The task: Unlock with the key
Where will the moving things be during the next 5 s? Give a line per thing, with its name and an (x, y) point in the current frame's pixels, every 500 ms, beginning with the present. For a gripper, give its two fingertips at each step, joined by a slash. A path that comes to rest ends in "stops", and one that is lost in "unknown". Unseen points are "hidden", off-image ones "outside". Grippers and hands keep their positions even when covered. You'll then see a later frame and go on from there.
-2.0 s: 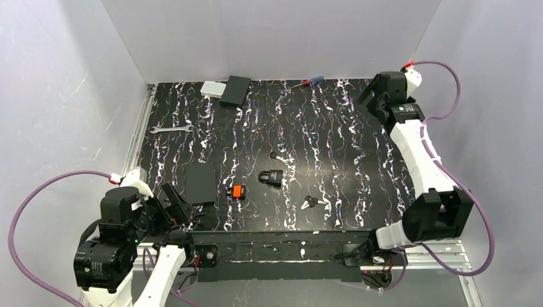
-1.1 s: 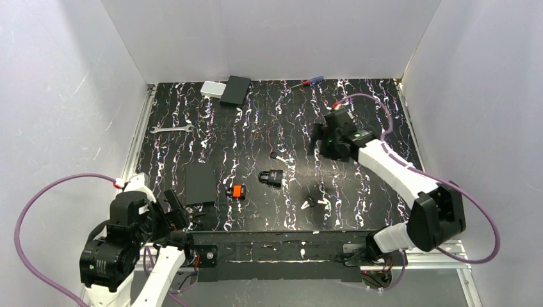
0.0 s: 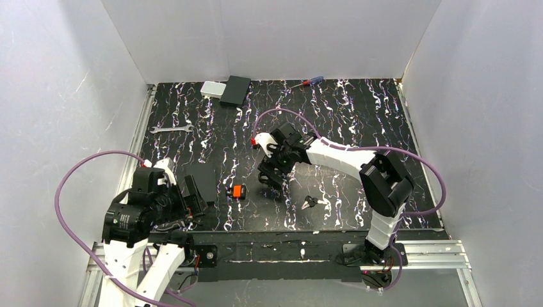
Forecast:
black-headed key: hidden (277, 158) (277, 158) hidden hidden hidden hidden hidden hidden (253, 192) (253, 192)
robot's left gripper: (181, 211)/(207, 205) (182, 211)/(208, 205) (183, 213)/(207, 207) (183, 215)/(207, 208) (183, 215)/(208, 208) (183, 215)/(208, 208) (183, 212)/(208, 205) (187, 199)/(210, 192) (199, 178)/(219, 174) (225, 162)/(235, 159) (225, 168)/(235, 162)
robot's right gripper: (271, 183)/(281, 164) (266, 172)/(278, 155) (267, 160)/(280, 148) (273, 157)/(281, 149) (273, 157)/(279, 151) (273, 157)/(276, 154) (272, 157)/(276, 153) (267, 163)/(271, 159) (264, 153)/(268, 149) (258, 156)/(260, 153) (259, 161)/(268, 150)

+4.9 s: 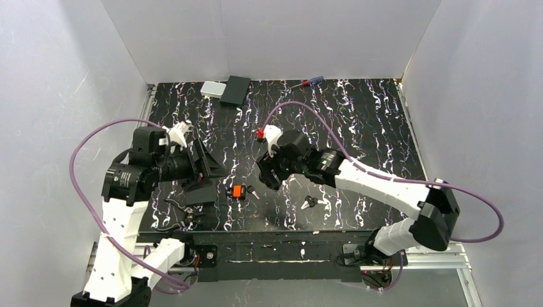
black-headed key: (253, 192) hidden hidden hidden hidden hidden hidden hidden hidden (246, 180) (245, 178)
robot's left gripper: (214, 181)/(228, 174) (206, 189)/(221, 182) (202, 194)/(217, 188) (201, 194)/(217, 189) (201, 193)/(217, 188) (201, 193)/(217, 188) (200, 193)/(217, 187) (201, 192)/(217, 186) (205, 191)/(221, 186) (218, 187)/(230, 182) (227, 178)/(236, 173)
robot's right gripper: (261, 178)/(274, 164) (251, 195)/(263, 185) (246, 196)/(256, 187) (246, 192)/(254, 186) (246, 190)/(254, 184) (246, 192)/(254, 186) (248, 192)/(254, 187) (249, 190)/(254, 186) (254, 193)/(259, 187) (245, 183)/(249, 177) (244, 181)/(247, 173)

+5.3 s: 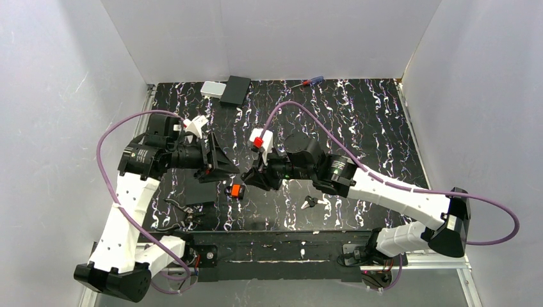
black-headed key: (244, 177) (243, 176) (242, 176) (241, 176) (241, 175) (242, 174) (243, 176) (236, 178) (225, 186) (229, 180) (233, 180)
robot's left gripper: (231, 177)/(239, 172) (238, 177)/(244, 173) (240, 175)/(244, 172) (241, 176)/(244, 174) (242, 176)/(242, 176) (243, 170)/(243, 170) (237, 176)/(237, 176) (230, 180)/(230, 180) (226, 188)/(226, 188) (230, 181)/(230, 181) (230, 181)/(230, 181)
robot's right gripper: (244, 181)/(247, 174) (242, 178)/(245, 170) (241, 180)/(243, 172) (238, 180)/(241, 171) (238, 179)/(241, 170) (243, 168)/(261, 147) (263, 164)/(284, 148) (262, 177)/(281, 159) (270, 185)/(285, 169) (267, 186)/(281, 171) (268, 185)/(279, 174)

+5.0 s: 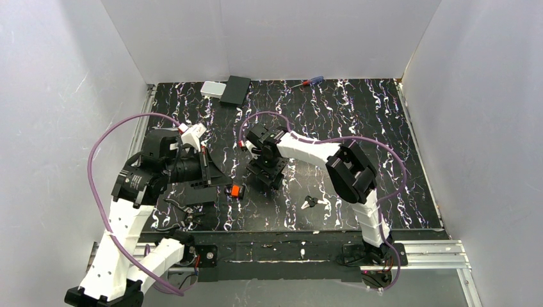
black padlock: (271, 180) (272, 177) (272, 162) (272, 152) (268, 137) (266, 131) (265, 134) (264, 137) (266, 145) (268, 153) (270, 158)
black-headed key: (233, 180) (231, 178) (232, 172) (233, 163) (232, 147) (233, 141) (237, 146) (242, 150) (245, 154) (248, 158) (251, 164)
robot's left gripper: (231, 181)/(231, 181) (230, 182)/(230, 182) (231, 175)/(231, 175) (230, 161)/(230, 161) (229, 142)/(229, 142) (225, 141)/(225, 141) (231, 141)/(231, 141) (232, 152)/(232, 152) (236, 151)/(236, 151) (236, 153)/(236, 153) (247, 163)/(247, 163)
robot's right gripper: (267, 185)/(279, 171) (269, 184)/(278, 174) (257, 161)/(272, 162) (264, 145)/(274, 158) (264, 127)/(265, 145) (264, 117)/(263, 135) (263, 119)/(262, 138) (264, 127)/(265, 146) (255, 135)/(262, 154) (266, 149)/(274, 167) (263, 151)/(272, 167)

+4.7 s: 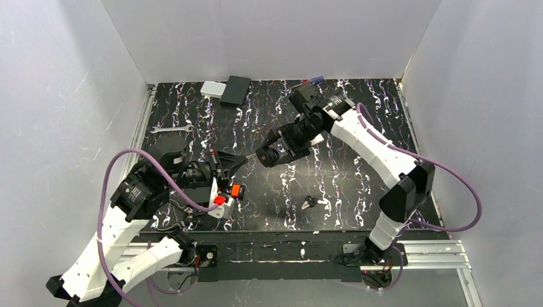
black-headed key: (249, 159) (252, 166) (255, 168) (258, 167) (261, 166) (261, 166) stops
robot's left gripper: (246, 161)/(246, 161) (250, 170)/(250, 170) (253, 170)/(253, 170) (257, 170)/(257, 170) (260, 170)/(260, 170) (261, 169)/(261, 169) stops

